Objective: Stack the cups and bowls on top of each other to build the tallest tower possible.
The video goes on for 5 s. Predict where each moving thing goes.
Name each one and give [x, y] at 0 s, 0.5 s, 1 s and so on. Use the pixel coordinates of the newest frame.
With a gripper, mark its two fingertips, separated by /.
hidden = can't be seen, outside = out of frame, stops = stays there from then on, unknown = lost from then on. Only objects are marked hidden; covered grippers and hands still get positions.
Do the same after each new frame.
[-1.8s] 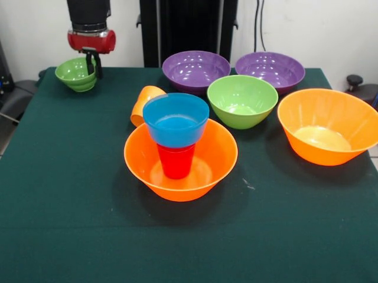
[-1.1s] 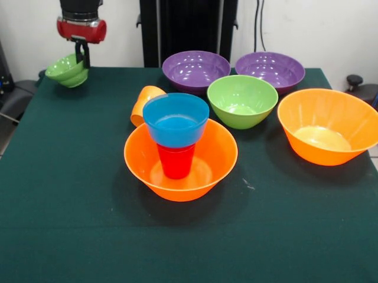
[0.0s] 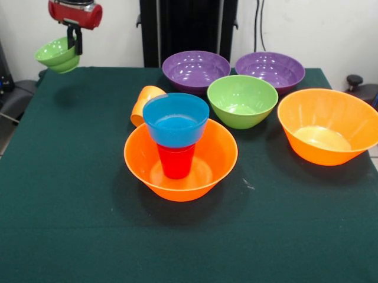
small green bowl: [58, 55] [67, 55] [90, 57] [101, 60] [102, 57] [97, 28] [108, 23] [132, 31] [155, 50] [163, 53] [182, 53]
gripper: [78, 54]/[78, 54] [89, 54]/[89, 54] [117, 58]/[117, 58] [127, 62]/[127, 62] [127, 59]/[127, 59] [123, 27]/[123, 27] [125, 19]/[125, 19] [154, 27]/[154, 27] [189, 51]/[189, 51] [191, 53]/[191, 53] [221, 53]/[221, 53]

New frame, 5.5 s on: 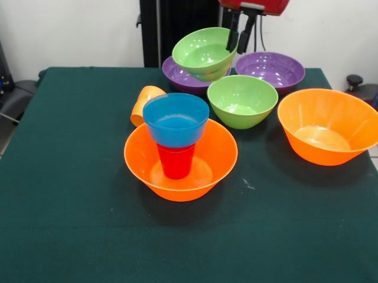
small green bowl: [205, 54] [197, 52] [184, 60] [177, 73] [170, 70] [161, 65] [157, 65] [158, 66] [168, 67] [179, 74] [177, 86]
gripper: [237, 53]/[237, 53] [231, 53]/[231, 53] [219, 60]/[219, 60] [212, 73]/[212, 73] [206, 72]/[206, 72] [197, 65]/[197, 65] [192, 67]/[192, 67] [192, 67]/[192, 67] [203, 66]/[203, 66] [215, 74]/[215, 74] [213, 88]/[213, 88]

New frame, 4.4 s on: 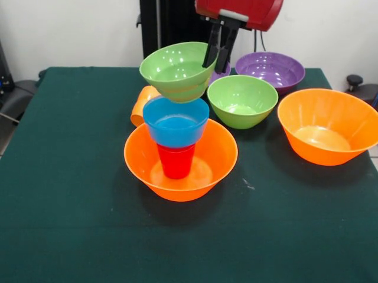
small green bowl: [179, 71] [177, 84] [174, 90] [169, 88] [164, 85] [169, 84] [185, 180] [210, 251] [196, 252] stops
gripper: [215, 72]/[215, 72] [213, 87]/[213, 87] [210, 92]/[210, 92] [205, 90]/[205, 90] [200, 88]/[200, 88] [204, 87]/[204, 87] [221, 91]/[192, 82] [220, 90]/[192, 81] [215, 89]/[187, 79] [212, 92]/[184, 83] [210, 110]/[182, 101]

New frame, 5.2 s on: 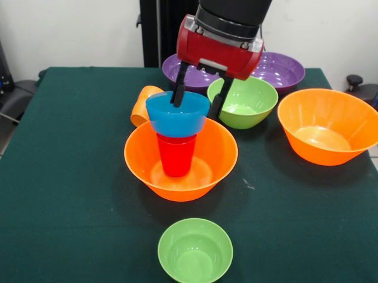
small green bowl: [196, 252] [196, 252] [196, 252] [196, 252] [196, 252] [196, 252] [196, 252] [198, 253] [207, 260] stops
blue bowl: [177, 114] [177, 114] [177, 114] [177, 114] [177, 114] [177, 114] [170, 120] [150, 156] [120, 243] [108, 238] [108, 241]
red cup: [176, 152] [176, 152] [176, 152] [176, 152] [176, 152] [176, 152] [172, 153] [165, 162] [161, 179] [176, 151] [183, 157]
large orange bowl: [181, 158] [181, 158] [181, 158] [181, 158] [181, 158] [180, 158] [178, 159] [171, 161] [157, 161] [165, 152] [165, 152]
gripper: [209, 118]/[181, 108] [210, 126]/[182, 117] [211, 144]/[184, 136] [211, 167]/[185, 160] [211, 182]/[186, 176] [213, 196]/[190, 190] [214, 207]/[190, 202] [221, 217]/[197, 212] [231, 195]/[206, 188] [244, 158]/[215, 149] [236, 146]/[206, 136]

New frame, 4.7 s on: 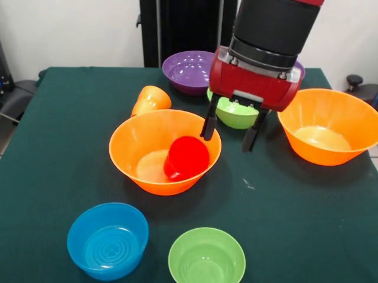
red cup: [187, 159] [181, 155] [177, 153] stops
gripper: [241, 151]/[211, 141] [235, 146]/[206, 136] [235, 146]/[206, 136] [244, 141]/[216, 132] [250, 122]/[224, 114] [244, 121]/[219, 114] [249, 108]/[224, 101] [257, 89]/[233, 82] [263, 95]/[239, 89] [274, 112]/[250, 106] [283, 127]/[260, 123]

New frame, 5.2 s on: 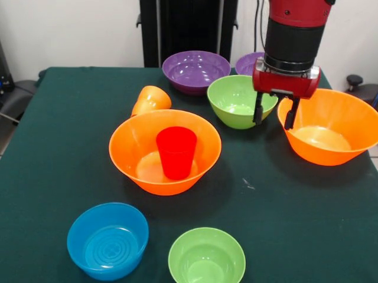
large orange bowl: [329, 127] [329, 127] [329, 127] [329, 127] [331, 129] [332, 134] stops
gripper: [285, 130]/[263, 126] [299, 130]/[275, 126] [309, 130]/[285, 126] [302, 137]/[280, 134] [295, 138]/[281, 136] [287, 137]/[287, 137] [288, 135]/[288, 135] [297, 109]/[297, 109] [308, 89]/[281, 85] [302, 100]/[277, 96] [289, 121]/[266, 117]

